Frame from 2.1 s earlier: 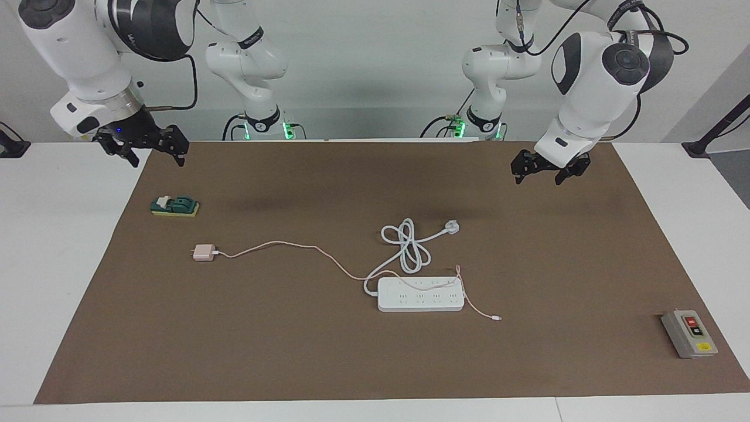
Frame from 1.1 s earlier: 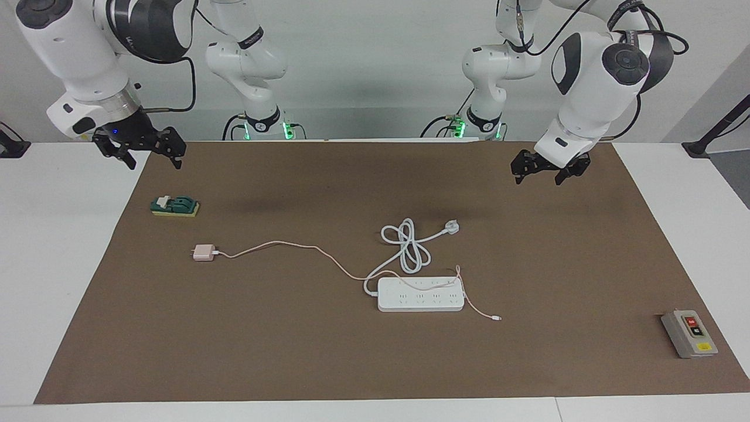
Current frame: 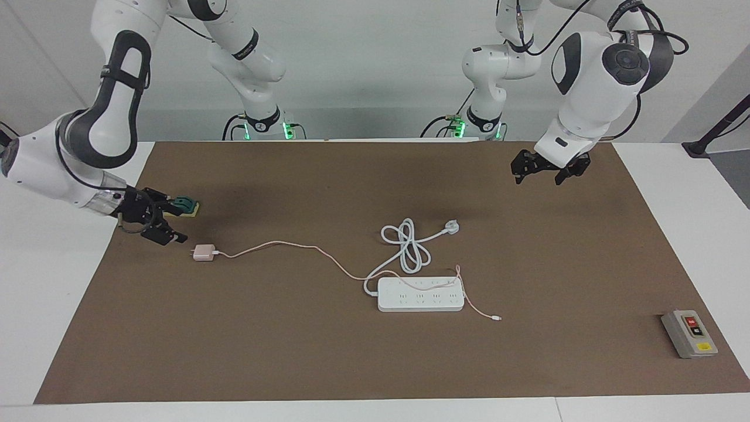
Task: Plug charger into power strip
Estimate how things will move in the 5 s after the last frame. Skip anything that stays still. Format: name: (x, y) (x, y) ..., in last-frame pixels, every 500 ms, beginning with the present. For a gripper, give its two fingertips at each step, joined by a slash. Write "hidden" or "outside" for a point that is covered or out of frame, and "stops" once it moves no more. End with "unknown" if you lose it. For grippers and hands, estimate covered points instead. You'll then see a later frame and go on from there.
pink charger with cable: (204, 252) (204, 252) (204, 252) (204, 252) (205, 252) (205, 252) (208, 253) (228, 249) (279, 239) (336, 231) (378, 230)
robot's left gripper: (519, 181)/(556, 182) (519, 181)/(556, 182) (519, 181)/(556, 182) (519, 181)/(556, 182) (519, 181)/(556, 182) (518, 181)/(555, 182) (490, 196)/(517, 203) (487, 219)/(502, 232) (465, 232)/(470, 253) (435, 227)/(438, 252) (399, 227)/(397, 249)
robot's right gripper: (181, 215)/(185, 239) (193, 232)/(192, 258) (199, 236)/(197, 263) (199, 239)/(197, 266) (204, 241)/(201, 268) (208, 249)/(207, 263) (209, 250)/(208, 264) (230, 244)/(230, 260) (282, 228)/(283, 245) (337, 225)/(340, 242) (379, 224)/(382, 240)

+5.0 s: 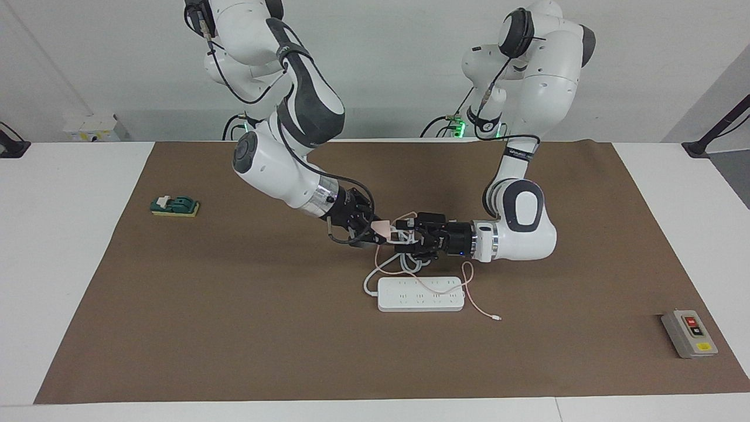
pink charger with cable: (380, 230) (386, 233) (388, 233) (388, 234) (388, 234) (388, 234) (388, 234) (388, 234) (388, 234) (420, 229) (465, 221)
robot's left gripper: (398, 226)/(397, 248) (398, 211)/(394, 234) (397, 218)/(394, 238) (395, 220)/(392, 240) (390, 220)/(387, 238) (386, 223)/(385, 238) (385, 225)/(384, 236) (385, 228)/(385, 235) (385, 227)/(385, 233) (398, 218)/(399, 226) (475, 210)/(479, 219)
robot's right gripper: (379, 224)/(382, 241) (386, 229)/(388, 245) (386, 229)/(389, 245) (386, 229)/(389, 245) (386, 229)/(389, 245) (386, 229)/(388, 245) (386, 229)/(388, 245) (386, 228)/(389, 245) (384, 226)/(387, 249) (374, 223)/(377, 256) (325, 229)/(322, 263)

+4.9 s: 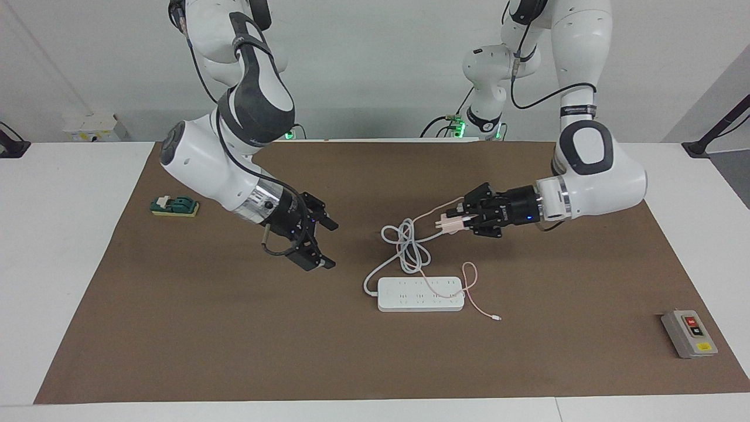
pink charger with cable: (451, 223) (509, 217) (483, 243) (472, 263) (465, 277) (456, 281) stops
robot's left gripper: (451, 214)/(454, 223) (511, 209)/(517, 218) (481, 239)/(489, 249) (474, 259)/(481, 268) (468, 275)/(472, 284) (460, 279)/(464, 288) (458, 279)/(461, 289) stops
robot's right gripper: (334, 229)/(331, 264) (297, 231)/(299, 261) (240, 223)/(257, 242) (173, 214)/(210, 217) (143, 168)/(186, 168) (142, 164)/(184, 163) (141, 159)/(184, 159) stops

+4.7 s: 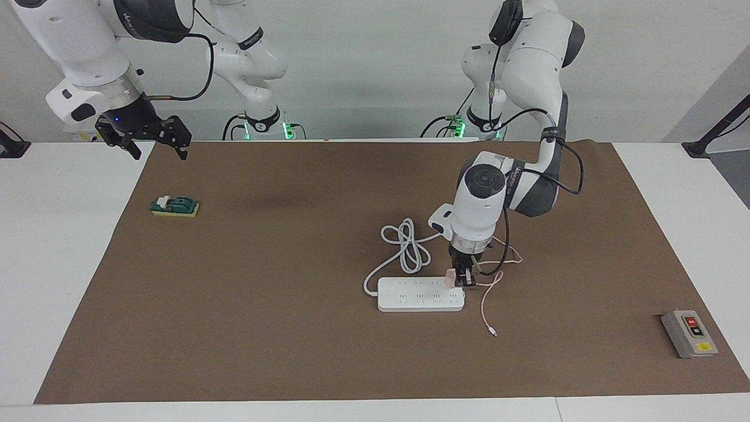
robot's left gripper: (456, 275)/(458, 284) (457, 274)/(460, 284) (455, 272)/(457, 281) (454, 272)/(457, 282) (455, 273)/(457, 283) (454, 275)/(457, 285) (454, 275)/(457, 285) (454, 276)/(456, 285) (454, 276)/(456, 285) (447, 267)/(454, 297) (447, 253)/(458, 285)

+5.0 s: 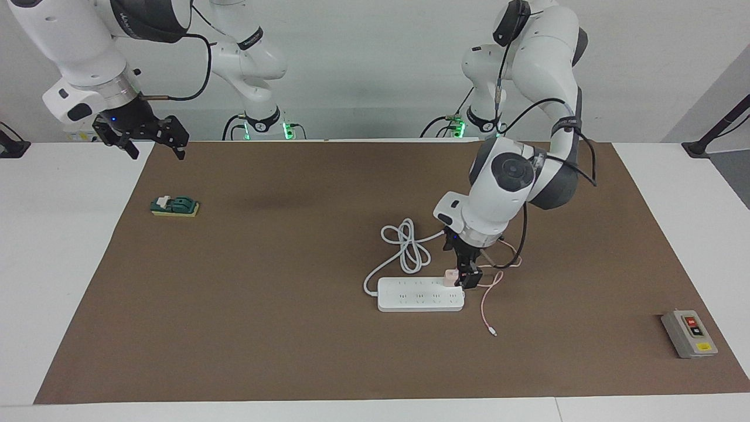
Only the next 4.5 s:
robot's left gripper: (447, 252)/(458, 284) (467, 216)/(490, 247) (508, 184)/(545, 207) (518, 177)/(559, 178) (527, 165)/(566, 161) (517, 163)/(555, 159) (535, 163)/(573, 161) stops

